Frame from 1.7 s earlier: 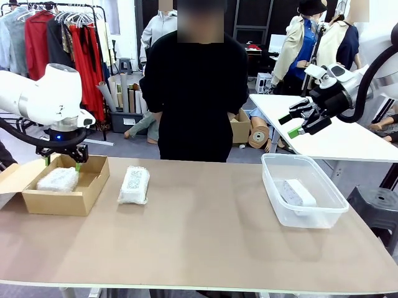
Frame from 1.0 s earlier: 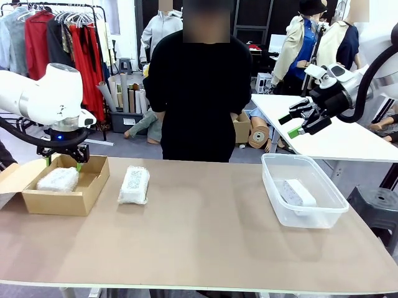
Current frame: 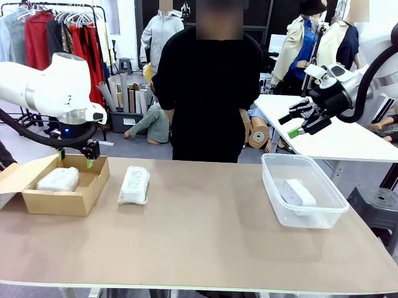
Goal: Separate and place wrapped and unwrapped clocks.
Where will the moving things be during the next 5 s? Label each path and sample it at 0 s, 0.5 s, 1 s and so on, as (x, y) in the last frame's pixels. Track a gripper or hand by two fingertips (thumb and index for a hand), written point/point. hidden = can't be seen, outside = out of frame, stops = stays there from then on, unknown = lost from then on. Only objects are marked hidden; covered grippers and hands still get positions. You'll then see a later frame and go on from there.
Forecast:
hand on the left: outside outside outside outside outside outside outside outside outside (170, 160)/(165, 163) (139, 125)/(136, 126)
robot's left gripper: (87, 166)/(63, 159) (94, 159)/(78, 150) (90, 156)/(87, 144) (94, 148)/(100, 135) (93, 149)/(100, 135) (84, 141)/(97, 130) (84, 129)/(96, 116) (89, 125)/(98, 112) stops

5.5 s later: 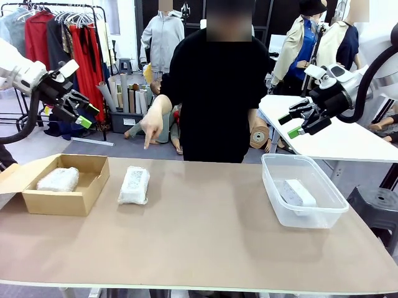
hand on the left: (154, 139)/(146, 148) (156, 145)/(148, 154) (156, 147)/(147, 156) (156, 146)/(147, 155) (156, 144)/(148, 152) (156, 142)/(148, 150) stops
robot's left gripper: (90, 125)/(98, 113) (90, 125)/(98, 113) (90, 125)/(98, 113) (90, 125)/(98, 113) (88, 125)/(98, 112) (91, 113)/(101, 100) (88, 121)/(89, 104) (102, 137)/(96, 125) (99, 138)/(93, 124) (114, 149)/(95, 136) (119, 170)/(99, 154)

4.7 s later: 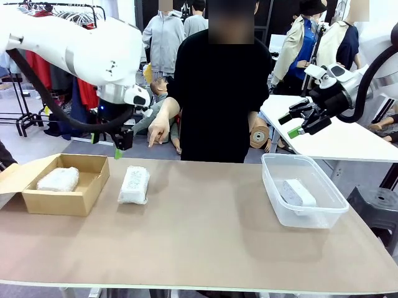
hand on the left: (159, 140)/(150, 147) (158, 141)/(149, 148) (158, 141)/(149, 148) (158, 141)/(149, 148) (159, 142)/(150, 149) (160, 143)/(151, 149) (160, 143)/(151, 150) (159, 143)/(151, 150) (160, 143)/(151, 150) (160, 144)/(152, 151) (165, 143)/(159, 148)
robot's left gripper: (116, 156)/(96, 142) (119, 176)/(99, 160) (118, 178)/(99, 163) (119, 178)/(99, 163) (139, 182)/(113, 172) (147, 174)/(122, 171) stops

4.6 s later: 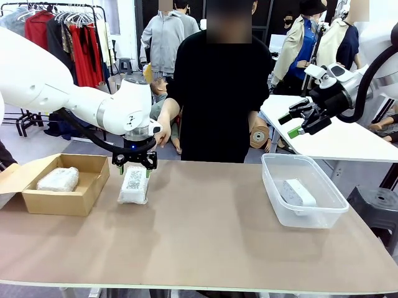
bubble-wrapped white clock: (134, 185) (134, 185) (134, 185) (134, 186) (134, 186) (134, 168) (137, 141) (153, 109) (157, 100) stops
hand on the left: (160, 144)/(152, 151) (166, 143)/(160, 148) (172, 142)/(168, 145) (178, 149)/(176, 151) outside outside outside outside outside outside outside
robot's left gripper: (147, 176)/(123, 173) (146, 178)/(122, 175) (146, 183)/(122, 180) (147, 187)/(123, 185) (145, 187)/(126, 186) (145, 172)/(125, 170) (150, 141)/(130, 139) (165, 111)/(144, 110) (171, 101)/(150, 99) stops

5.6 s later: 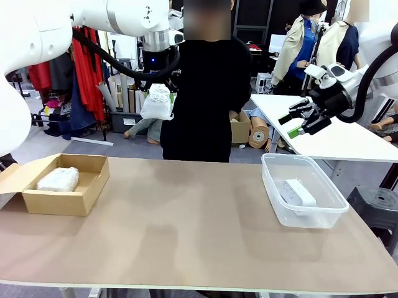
bubble-wrapped white clock: (157, 102) (157, 102) (153, 101) (134, 110) (120, 120) (116, 127) (116, 128) (114, 131) (108, 137) (99, 142) (87, 147)
robot's left gripper: (171, 102)/(150, 101) (171, 102)/(150, 101) (169, 98)/(148, 97) (148, 105)/(126, 104) (133, 121)/(112, 118) (130, 127)/(109, 123) (130, 128)/(109, 124) (128, 131)/(108, 127) (122, 137)/(102, 133) (112, 143)/(92, 138) (98, 148)/(78, 142)

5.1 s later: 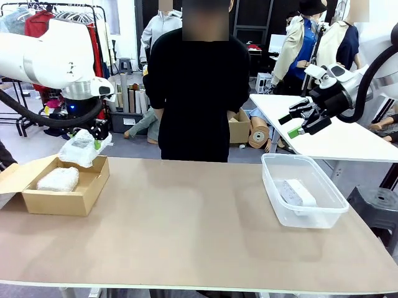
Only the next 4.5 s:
bubble-wrapped white clock: (84, 148) (79, 152) (75, 161) (73, 171) (75, 177) (77, 180) (78, 183) stops
robot's left gripper: (96, 148)/(76, 143) (92, 152)/(71, 147) (89, 161)/(68, 155) (86, 170)/(65, 166) (85, 178)/(64, 174) (88, 181)/(67, 177) (91, 185)/(70, 183) (90, 187)/(70, 185) (90, 186)/(69, 184) (93, 180)/(67, 178)

